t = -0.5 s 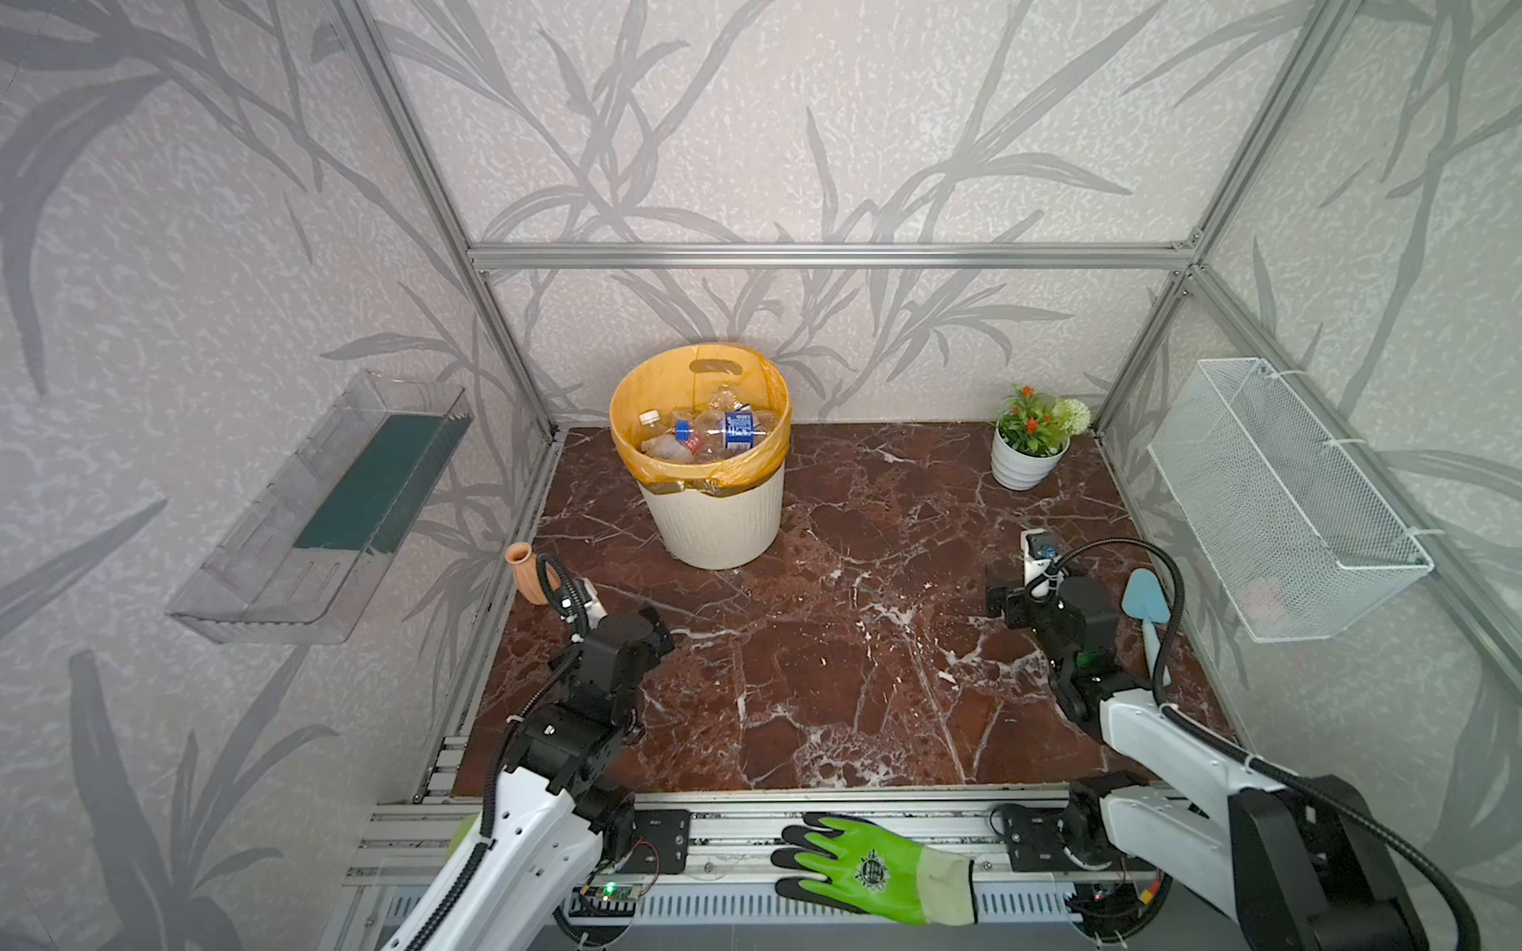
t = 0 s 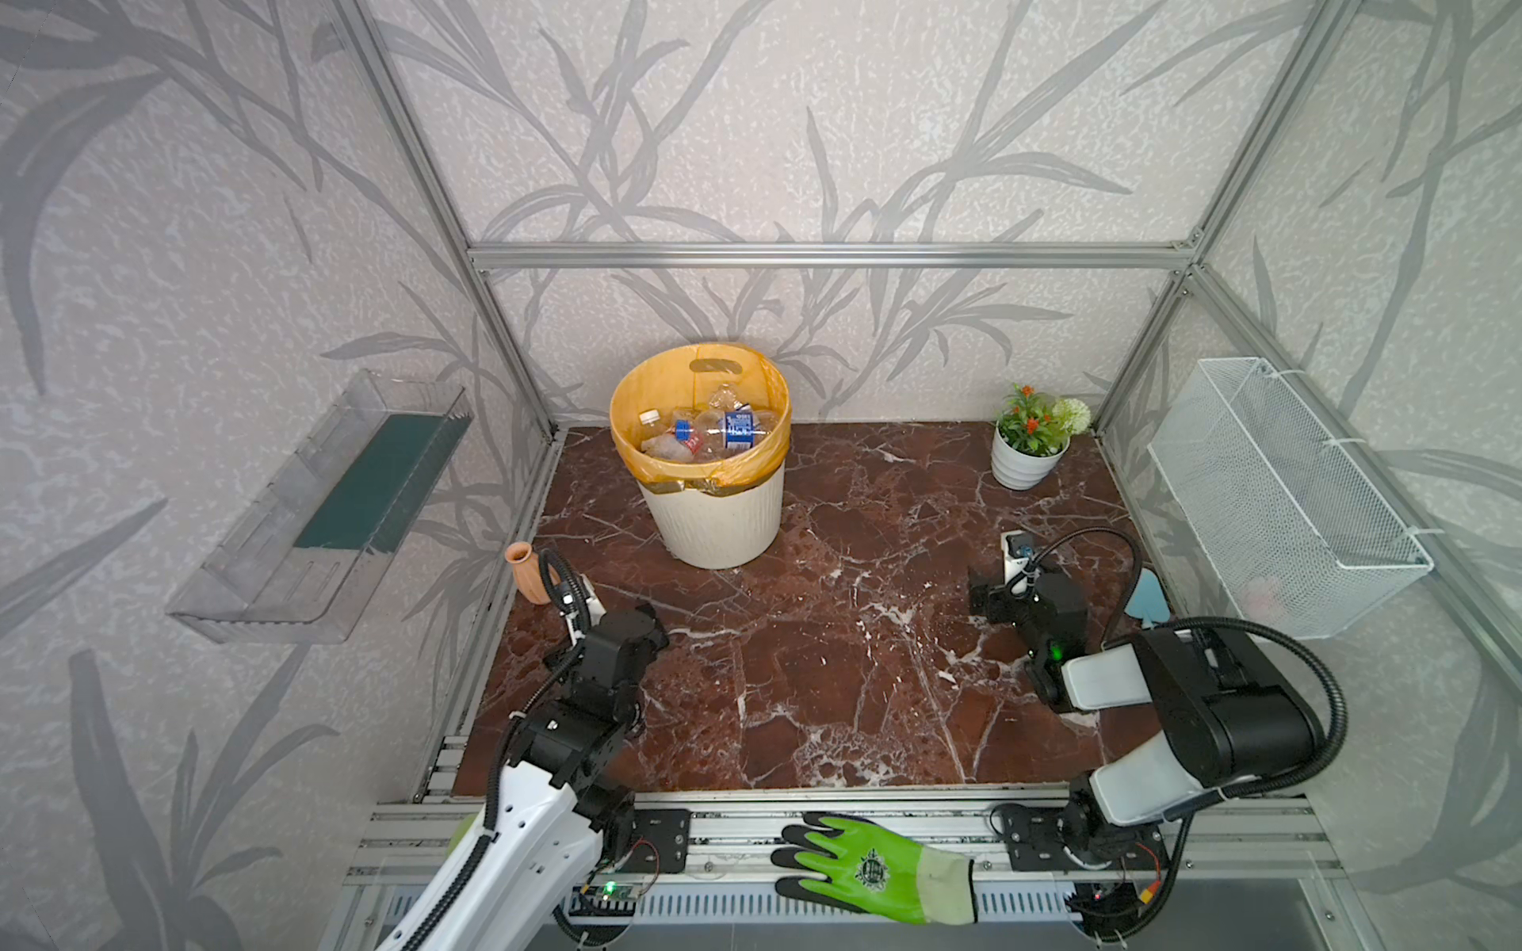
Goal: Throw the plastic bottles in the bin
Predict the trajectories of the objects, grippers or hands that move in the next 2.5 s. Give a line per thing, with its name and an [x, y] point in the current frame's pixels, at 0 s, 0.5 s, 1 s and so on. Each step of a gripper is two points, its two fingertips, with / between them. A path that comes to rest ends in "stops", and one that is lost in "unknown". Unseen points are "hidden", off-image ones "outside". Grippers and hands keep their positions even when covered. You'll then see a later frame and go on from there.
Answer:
robot's left gripper: [577, 635]/[639, 605] [572, 613]/[636, 588] [568, 575]/[628, 556] [591, 572]/[647, 560] stops

